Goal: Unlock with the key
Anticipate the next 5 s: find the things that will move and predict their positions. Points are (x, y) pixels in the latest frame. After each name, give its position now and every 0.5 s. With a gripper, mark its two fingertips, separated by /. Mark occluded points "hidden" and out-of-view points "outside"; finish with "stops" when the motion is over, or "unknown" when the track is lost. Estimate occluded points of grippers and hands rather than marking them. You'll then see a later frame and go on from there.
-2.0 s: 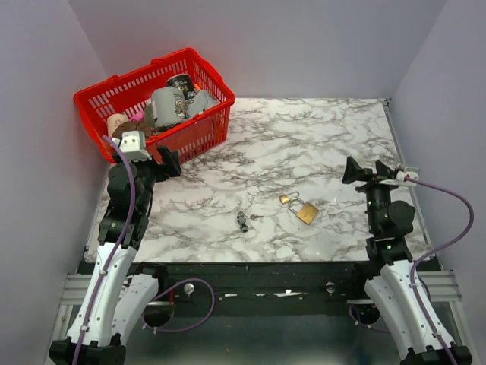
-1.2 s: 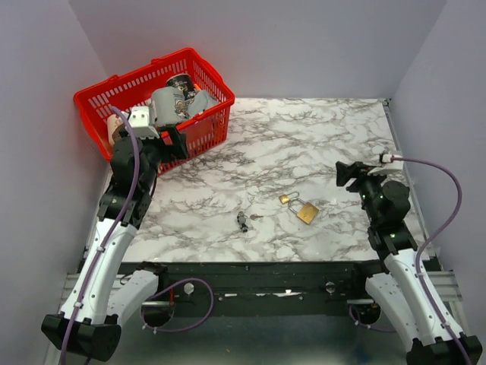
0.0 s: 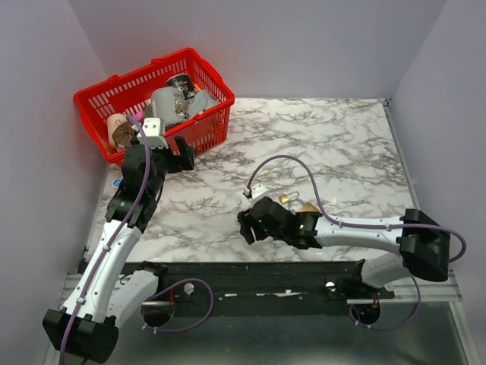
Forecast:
robot's left gripper: (165, 146)/(192, 146) (164, 147)/(191, 147) (165, 147)/(192, 146) (165, 147)/(192, 146) (165, 147)/(191, 146) (165, 147)/(191, 146) (186, 148)/(210, 155) (231, 166)/(242, 187) (246, 179)/(250, 205) (254, 188)/(255, 214) (262, 199)/(262, 218)
robot's right gripper: (241, 231)/(256, 221) (239, 232)/(253, 223) (234, 229)/(246, 221) (238, 224)/(250, 217) (234, 222)/(243, 216) (236, 219)/(241, 216) (241, 215)/(246, 212) (251, 205)/(254, 201) (258, 208)/(260, 203) stops

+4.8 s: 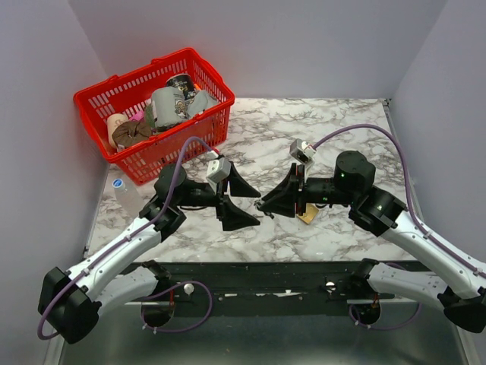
key with small figurine keychain: (264, 208) (266, 206) (271, 207) (265, 223) (260, 224) hidden hidden hidden hidden hidden hidden
robot's left gripper: (261, 195)/(261, 220) (263, 209)/(263, 210) (262, 211)/(262, 211) (262, 231)/(262, 231) (261, 233)/(261, 233) (262, 232)/(262, 232) (260, 226)/(261, 230) (240, 204)/(252, 225) (237, 179)/(251, 190) (245, 180)/(252, 190) (247, 181)/(251, 187)
robot's right gripper: (260, 206)/(262, 201) (262, 204)/(263, 198) (269, 202)/(271, 196) (266, 210)/(271, 199) (261, 223)/(262, 217) (258, 224)/(258, 223) (255, 221)/(255, 221) (253, 202)/(253, 202) (250, 185)/(250, 185) (251, 176)/(251, 176) (252, 175)/(252, 175)

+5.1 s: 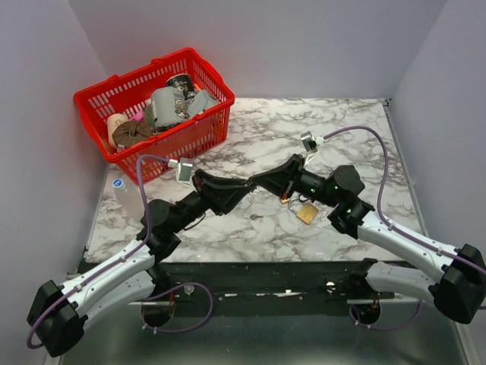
key with small figurine keychain: hidden hidden hidden (257, 235) (255, 243) (259, 241) (254, 237) (248, 224) (248, 221) stops
robot's left gripper: (246, 180)/(250, 186) (249, 182)/(249, 182) (253, 201)/(253, 201) (254, 233)/(254, 233) (254, 236)/(254, 236) (254, 236)/(254, 236) (246, 214)/(253, 230) (239, 200)/(247, 210) (242, 199)/(247, 208) (244, 202)/(246, 206) (247, 206)/(247, 206)
robot's right gripper: (253, 176)/(253, 176) (253, 178)/(253, 178) (260, 204)/(263, 193) (262, 229)/(262, 223) (258, 235)/(258, 232) (255, 237)/(255, 237) (252, 232)/(252, 232) (248, 219)/(248, 219) (247, 215)/(247, 215) stops

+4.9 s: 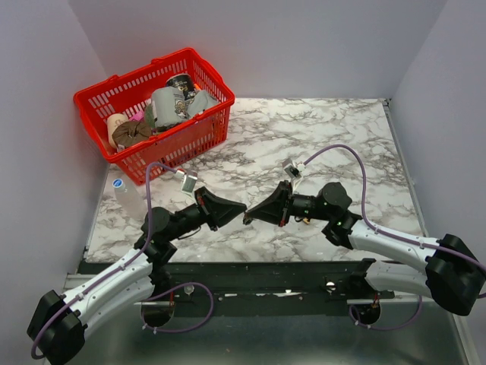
key with small figurine keychain: (248, 219) (246, 222) (246, 227) (247, 229) (264, 208) (298, 191) (325, 189) (338, 189) (340, 189) (336, 188) (331, 189)
robot's left gripper: (246, 205)/(246, 205) (246, 208)/(246, 208) (247, 210)/(247, 210) (247, 211)/(247, 211) (246, 201)/(254, 212) (269, 190)/(282, 205) (277, 199)/(286, 216) (275, 194)/(284, 211) (283, 190)/(288, 200) (278, 191)/(283, 196) (247, 186)/(253, 189)
robot's right gripper: (247, 212)/(247, 212) (248, 214)/(248, 210) (246, 222)/(246, 216) (246, 221)/(246, 220) (252, 212)/(252, 212) (306, 179)/(306, 179) (336, 178)/(336, 178) (342, 178)/(342, 178) (347, 178)/(347, 178) (344, 178)/(344, 178) (335, 180)/(335, 180)

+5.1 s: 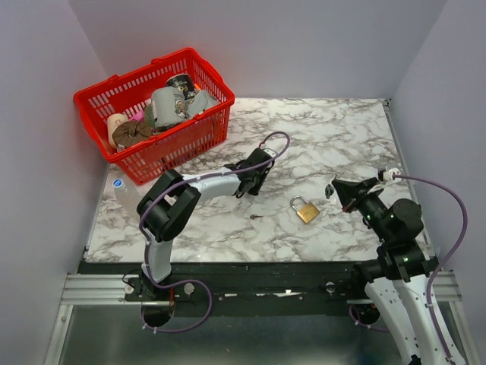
key with small figurine keychain: (330, 189) (328, 190) (323, 192) (304, 199) (276, 208) (267, 209) (260, 213) (256, 217) stops
robot's left gripper: (247, 186)/(253, 189) (242, 185)/(256, 191) (250, 190)/(255, 193) (249, 189)/(254, 190) (247, 195)/(253, 194) stops
robot's right gripper: (334, 180)/(334, 180) (333, 180)/(333, 180) (333, 180)/(333, 180) (314, 187)/(314, 187) (278, 200)/(278, 200) (268, 202)/(268, 202) (261, 204)/(261, 204) (254, 207)/(254, 207) stops

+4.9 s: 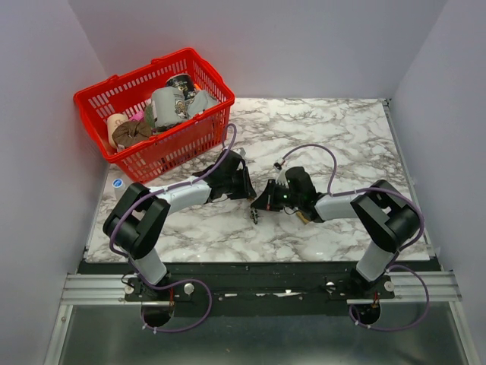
key with small figurine keychain: (254, 214) (254, 214) (255, 214) (257, 213) (259, 213) (258, 213) (257, 212) (258, 210) (262, 207) stops
robot's left gripper: (250, 195)/(256, 195) (250, 195)/(256, 194) (250, 194)/(256, 193) (252, 194)/(257, 193) (251, 193)/(257, 192) (250, 193)/(256, 192) (248, 189)/(254, 189) (245, 191)/(251, 190) (245, 201)/(251, 200) (232, 191)/(239, 191) (228, 195)/(239, 194)
robot's right gripper: (251, 205)/(251, 205) (252, 204)/(252, 204) (253, 203)/(253, 203) (255, 203)/(255, 203) (256, 201)/(256, 201) (254, 201)/(254, 201) (253, 196)/(253, 196) (252, 192)/(252, 192) (256, 180)/(256, 180) (263, 184)/(265, 184) (255, 198)/(267, 195)

